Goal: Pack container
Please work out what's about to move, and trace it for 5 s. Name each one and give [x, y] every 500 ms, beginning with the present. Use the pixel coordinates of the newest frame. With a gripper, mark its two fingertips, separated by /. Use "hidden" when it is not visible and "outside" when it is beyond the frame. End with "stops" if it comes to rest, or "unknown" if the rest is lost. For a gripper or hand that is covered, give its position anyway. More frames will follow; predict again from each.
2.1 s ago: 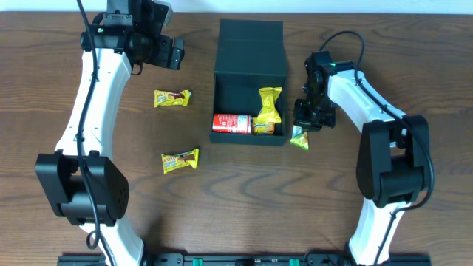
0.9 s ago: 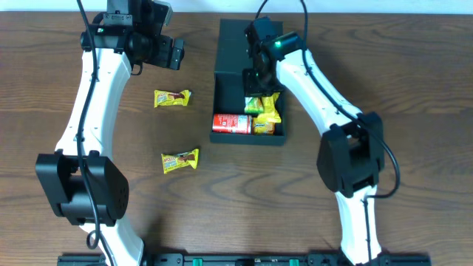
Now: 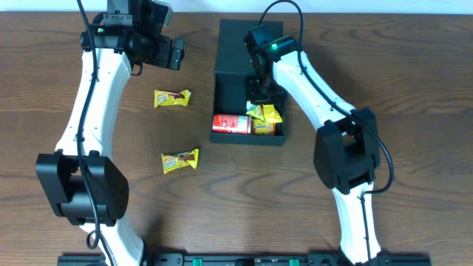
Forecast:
yellow and brown snack packet: [172, 98] [172, 98] [172, 98] [172, 98] [172, 98] [172, 98] [172, 98] [174, 98] [185, 87] [213, 68] [242, 80]
robot's left gripper: [149, 45]/[183, 54] [149, 47]/[182, 56] [147, 68]/[178, 83] [153, 84]/[177, 105] [158, 77]/[178, 104] [164, 78]/[181, 103] [166, 87]/[181, 108] [173, 95]/[175, 99] [174, 97]/[174, 97] [214, 50]/[214, 50] [238, 83]/[238, 82]
robot's right gripper: [258, 104]/[264, 104] [255, 101]/[266, 101] [281, 40]/[303, 41] [307, 33]/[331, 35] [307, 34]/[332, 36] [307, 37]/[332, 39] [307, 37]/[333, 39] [307, 37]/[333, 39] [313, 35]/[343, 38] [345, 31]/[375, 37] [347, 31]/[378, 38]

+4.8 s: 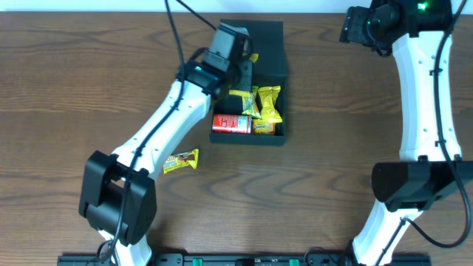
yellow and brown snack packet: [243, 75] [241, 87] [239, 99] stops
robot's left gripper: [242, 72]/[243, 72] [235, 90]/[236, 90] [235, 96]/[235, 96] [240, 98]/[240, 98] [237, 99]/[238, 99] [232, 95]/[233, 95] [240, 100]/[240, 99] [239, 102]/[252, 99] [241, 89]/[258, 86] [218, 87]/[239, 97] [186, 111]/[201, 123]

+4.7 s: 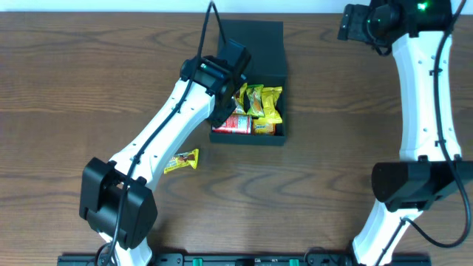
yellow and brown snack packet: [180, 160] [180, 160] [180, 160] [180, 160] [180, 160] [180, 160] [180, 161] [179, 131] [186, 88] [210, 91] [226, 96]
robot's left gripper: [201, 104]/[215, 116] [175, 112]/[193, 126] [165, 133]/[186, 148] [168, 144]/[185, 165] [174, 145]/[186, 161] [180, 156]/[186, 164] [183, 158]/[184, 160] [176, 142]/[177, 143] [199, 56]/[199, 56] [229, 77]/[230, 77] [226, 90]/[227, 90]
robot's right gripper: [345, 27]/[380, 33] [345, 27]/[380, 33] [345, 22]/[381, 29] [345, 21]/[380, 28] [344, 30]/[379, 36] [344, 32]/[379, 38] [344, 32]/[379, 38] [344, 32]/[379, 38] [344, 33]/[379, 39] [344, 41]/[378, 47] [344, 41]/[379, 47]

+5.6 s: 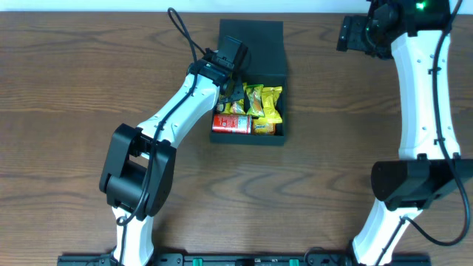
robot's left gripper: [221, 94]/[232, 92] [226, 74]/[242, 72] [188, 49]/[205, 44] [176, 49]/[194, 42] [176, 53]/[195, 46] [176, 54]/[195, 46] [170, 57]/[201, 45] stops
robot's right gripper: [344, 41]/[379, 47] [344, 37]/[379, 43] [333, 35]/[363, 40] [309, 45]/[325, 52] [290, 58]/[299, 71] [286, 56]/[291, 72] [283, 52]/[288, 71] [280, 56]/[284, 73] [280, 47]/[283, 62] [280, 42]/[282, 54] [281, 42]/[280, 50]

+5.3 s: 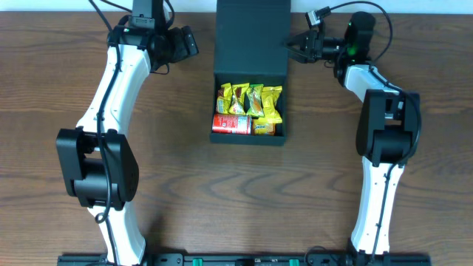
dark hinged box lid: [252, 35] [253, 33] [253, 33] [253, 33] [253, 33] [253, 34] [253, 42] stops
robot's left gripper: [165, 57]/[195, 45] [180, 30]/[208, 20] [198, 27]/[214, 19] [210, 24]/[219, 22] [213, 22]/[223, 22] [222, 25]/[229, 27] [227, 32]/[228, 35] [219, 32]/[220, 32] [206, 30]/[206, 26] [200, 27]/[200, 24] [201, 14]/[204, 16]
robot's right gripper: [282, 43]/[279, 48] [278, 39]/[275, 43] [277, 39]/[274, 44] [276, 39]/[273, 44] [276, 39]/[272, 43] [273, 40]/[269, 44] [274, 40]/[271, 42] [275, 40]/[271, 42] [281, 37]/[278, 41] [287, 35]/[284, 40] [280, 37]/[277, 41]

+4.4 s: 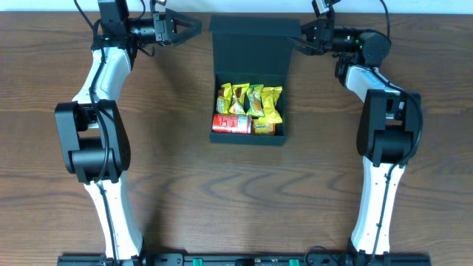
dark hinged box lid: [253, 43] [252, 45] [251, 44] [251, 44] [251, 44] [252, 42] [254, 43] [249, 106] stops
robot's left gripper: [200, 28]/[200, 24] [199, 15]/[201, 17] [219, 15]/[221, 16] outside/[213, 1] [207, 4]/[207, 4] [225, 17]/[225, 17] [225, 24]/[225, 25] [226, 28]/[226, 28] [226, 30]/[226, 30] [212, 39]/[214, 38] [209, 54]/[209, 54]
robot's right gripper: [287, 35]/[284, 40] [280, 37]/[277, 41] [278, 37]/[275, 41] [277, 38]/[274, 42] [277, 38]/[274, 42] [278, 38]/[274, 43] [294, 32]/[288, 40] [323, 28]/[319, 33] [312, 30]/[309, 34] [301, 32]/[299, 38] [306, 35]/[310, 44]

